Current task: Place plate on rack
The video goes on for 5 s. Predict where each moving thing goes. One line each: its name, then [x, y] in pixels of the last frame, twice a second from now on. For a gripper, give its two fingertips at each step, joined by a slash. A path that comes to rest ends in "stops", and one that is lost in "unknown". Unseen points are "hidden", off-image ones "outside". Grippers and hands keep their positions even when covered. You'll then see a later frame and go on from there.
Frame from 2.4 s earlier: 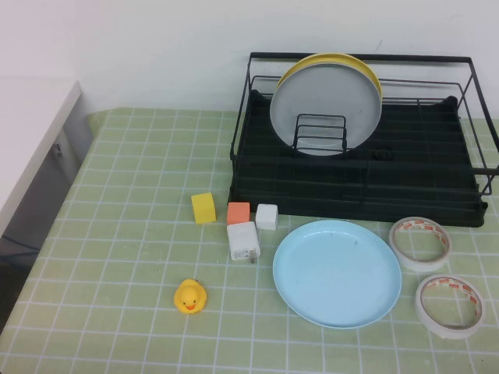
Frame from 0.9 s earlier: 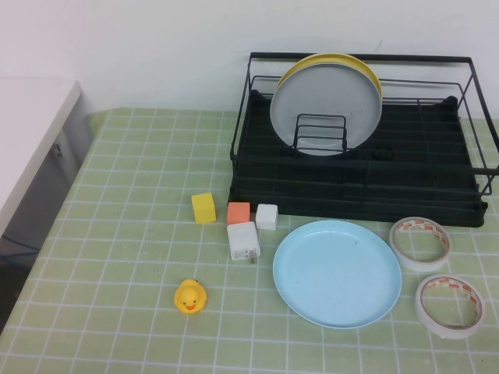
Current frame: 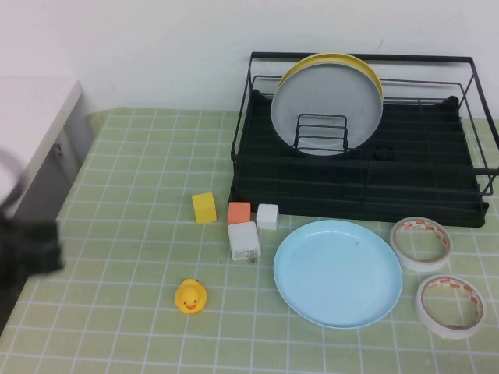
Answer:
light blue plate: [338, 273] [338, 273] [338, 273] [338, 273] [346, 274] [359, 274] [363, 264] [370, 265] [387, 229] [385, 216] [389, 125]
robot's left gripper: [54, 232]/[54, 232] [175, 245]/[175, 245] [253, 259]/[285, 267] [268, 271]/[300, 273] [279, 277]/[288, 277] [298, 285]/[298, 285] [304, 255]/[305, 255] [296, 248]/[296, 248] [310, 219]/[310, 219] [300, 211]/[309, 211] [218, 194]/[233, 191]
robot's right gripper: outside outside outside outside outside outside outside [495, 284]/outside [424, 238]/[441, 237] [418, 221]/[423, 219] [424, 119]/[429, 113]

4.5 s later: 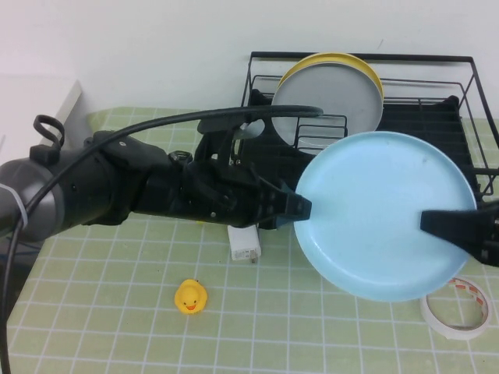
light blue plate: [385, 216] [389, 125] [355, 57] [338, 67] [334, 93] [327, 115] [325, 119] stops
robot's left gripper: [300, 211]/[309, 211] [218, 194]/[233, 191] [175, 183]/[176, 182] [146, 269]/[146, 269] [142, 275]/[142, 275] [139, 286]/[139, 286] [89, 323]/[89, 323] [46, 332]/[46, 332] [63, 355]/[64, 355] [64, 356]/[64, 356] [70, 365]/[70, 365]
robot's right gripper: [418, 221]/[423, 219] [424, 119]/[429, 113] [388, 22]/[391, 15] [361, 58]/[365, 52] [357, 82]/[360, 76] [354, 75]/[367, 56] [399, 10]/[399, 10] outside [483, 18]/[484, 17] outside outside

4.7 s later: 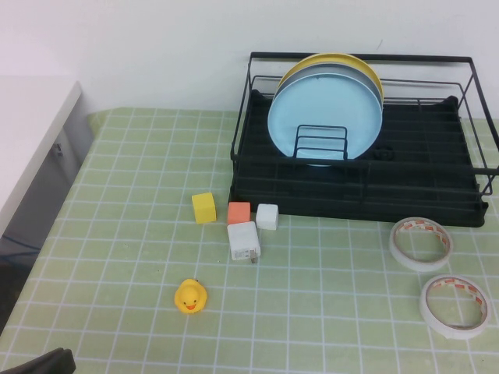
robot's left gripper: [67, 359]/[67, 359] [72, 368]/[72, 368] outside outside outside outside outside outside outside outside outside

